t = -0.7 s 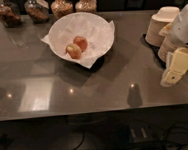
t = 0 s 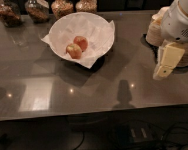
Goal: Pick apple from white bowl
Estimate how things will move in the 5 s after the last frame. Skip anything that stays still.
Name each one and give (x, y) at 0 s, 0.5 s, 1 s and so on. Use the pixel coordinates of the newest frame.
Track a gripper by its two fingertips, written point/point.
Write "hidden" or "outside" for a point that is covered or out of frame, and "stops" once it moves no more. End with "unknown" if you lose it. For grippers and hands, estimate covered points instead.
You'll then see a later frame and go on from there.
robot gripper: (157, 78)/(152, 24) (141, 62)/(125, 12) (126, 48)/(100, 3) (124, 46)/(96, 1) (116, 44)/(87, 1) (105, 42)/(75, 3) (95, 40)/(62, 4) (89, 43)/(59, 12) (84, 45)/(58, 21) (85, 50)/(59, 26) (86, 54)/(61, 33)

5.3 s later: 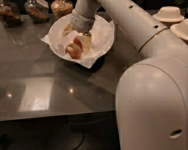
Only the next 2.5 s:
red-yellow apple: (74, 52) (74, 52) (74, 52) (74, 52) (74, 50) (74, 47)
robot gripper: (85, 54)/(63, 36) (86, 55)/(64, 39) (86, 56)/(65, 41) (83, 58)/(65, 47) (82, 57)/(65, 47) (82, 55)/(65, 43)

